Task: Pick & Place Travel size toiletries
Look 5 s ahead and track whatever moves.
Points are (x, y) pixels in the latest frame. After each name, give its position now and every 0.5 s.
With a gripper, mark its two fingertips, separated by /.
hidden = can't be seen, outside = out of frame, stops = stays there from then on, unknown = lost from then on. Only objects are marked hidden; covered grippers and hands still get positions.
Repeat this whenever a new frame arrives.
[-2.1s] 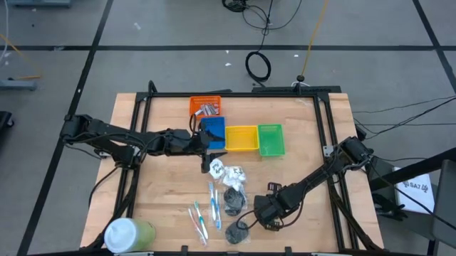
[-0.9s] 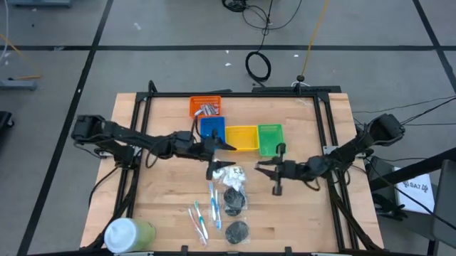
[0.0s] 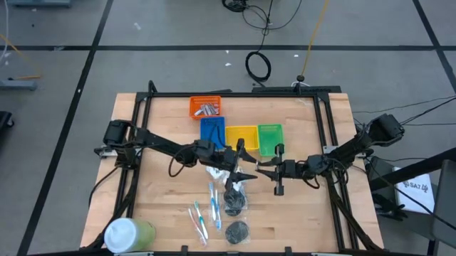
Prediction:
small silver battery: (256, 166) (256, 166) (256, 166) (239, 140) (217, 111) hidden hidden hidden (202, 107) stops
robot's left gripper: (261, 165)/(258, 179) (262, 164)/(259, 177) (261, 168)/(260, 170) (253, 155)/(253, 155) (220, 109)/(220, 109) (207, 99)/(207, 99) (202, 94)/(204, 95) (201, 94)/(208, 98) (219, 112)/(222, 119) (225, 120)/(228, 129) (224, 137)/(224, 147)
robot's right gripper: (255, 168)/(255, 165) (255, 167)/(255, 165) (255, 168)/(255, 165) (255, 167)/(258, 156) (262, 169)/(265, 155) (262, 168)/(265, 156) (262, 168)/(265, 156) (262, 169)/(265, 156) (260, 171)/(263, 159) (237, 185)/(238, 173) (236, 180)/(238, 171)

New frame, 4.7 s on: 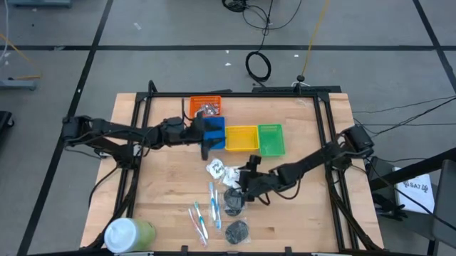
white printed packet: (236, 174) (234, 171) (233, 174) (242, 176) (251, 179) (251, 180) (250, 179) (249, 178) (248, 176) (229, 142) (222, 139)
robot's left gripper: (225, 128)/(226, 138) (224, 139)/(224, 149) (224, 140)/(224, 149) (224, 160)/(221, 171) (238, 165)/(236, 175) (244, 172)/(241, 182) (244, 170)/(241, 182) (249, 169)/(244, 184) (253, 174)/(252, 179) (233, 141)/(233, 142) (212, 122)/(212, 123)
robot's right gripper: (234, 180)/(237, 169) (238, 178)/(239, 172) (238, 176)/(238, 176) (247, 176)/(247, 176) (257, 178)/(257, 178) (256, 178)/(256, 178) (256, 176)/(256, 176) (256, 176)/(256, 176) (255, 176)/(255, 176) (256, 182)/(255, 169) (256, 178)/(256, 164)

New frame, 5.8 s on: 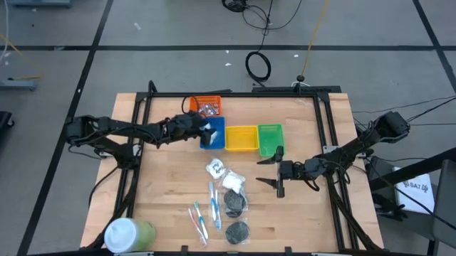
square white packet: (232, 181) (232, 181) (232, 180) (232, 182) (238, 171) (245, 155) (246, 151) (238, 142) (219, 129) (215, 130) (214, 129)
robot's left gripper: (210, 122)/(217, 129) (222, 123)/(227, 135) (224, 128)/(229, 142) (223, 130)/(228, 143) (223, 133)/(227, 146) (234, 145)/(238, 156) (240, 147)/(243, 157) (242, 151)/(242, 152) (218, 125)/(218, 125) (210, 124)/(210, 124) (213, 126)/(216, 128)
robot's right gripper: (256, 178)/(256, 164) (249, 180)/(250, 168) (239, 190)/(238, 179) (240, 190)/(240, 188) (243, 181)/(243, 181) (251, 159)/(251, 159) (251, 159)/(251, 159) (249, 163)/(249, 163) (247, 181)/(248, 172) stops

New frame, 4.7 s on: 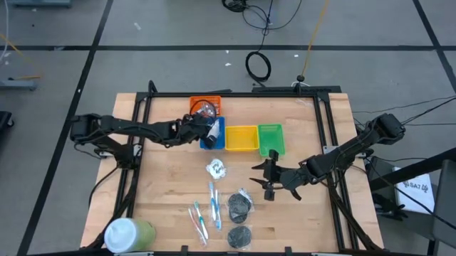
round white printed packet: (216, 169) (216, 169) (216, 169) (220, 168) (224, 167) (234, 157) (233, 155) (229, 154) (224, 148) (217, 141) (212, 135)
robot's left gripper: (212, 127)/(212, 127) (215, 126)/(221, 132) (212, 126)/(218, 138) (210, 135)/(216, 147) (210, 135)/(216, 147) (221, 143)/(228, 153) (227, 147)/(232, 157) (232, 153)/(234, 163) (227, 138)/(227, 139) (212, 134)/(213, 134) (213, 136)/(214, 137)
robot's right gripper: (249, 178)/(250, 169) (238, 187)/(238, 177) (218, 177)/(220, 164) (220, 176)/(221, 169) (224, 176)/(224, 175) (238, 160)/(239, 159) (238, 158)/(238, 158) (232, 157)/(233, 156) (231, 170)/(233, 163) (252, 166)/(255, 157) (258, 166)/(261, 158)

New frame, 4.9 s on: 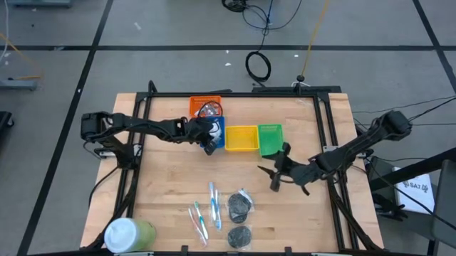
pink wrapped toothbrush: (197, 225) (197, 225) (197, 225) (197, 226) (197, 226) (198, 222) (202, 201) (232, 146) (249, 136) stops
robot's left gripper: (213, 136)/(214, 137) (214, 130)/(220, 138) (204, 162)/(206, 177) (194, 214)/(193, 229) (198, 217)/(192, 230) (193, 224)/(192, 227) (204, 202)/(204, 202) (229, 149)/(229, 149) (246, 137)/(246, 137) (244, 135)/(244, 136) (242, 131)/(243, 140)

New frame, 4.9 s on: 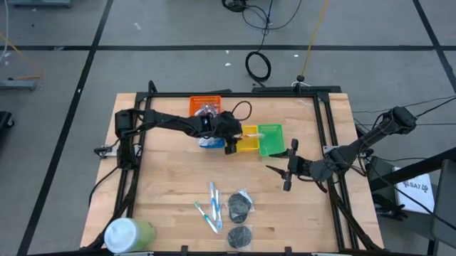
teal wrapped toothbrush: (206, 218) (206, 218) (206, 218) (206, 218) (203, 216) (200, 210) (205, 205) stops
robot's left gripper: (241, 131)/(242, 138) (227, 144)/(226, 157) (205, 199)/(200, 213) (200, 203)/(195, 214) (190, 210)/(190, 210) (201, 194)/(201, 194) (207, 184)/(206, 186) (205, 191)/(200, 202) (206, 196)/(201, 205) (205, 203)/(205, 203) (210, 202)/(210, 202)

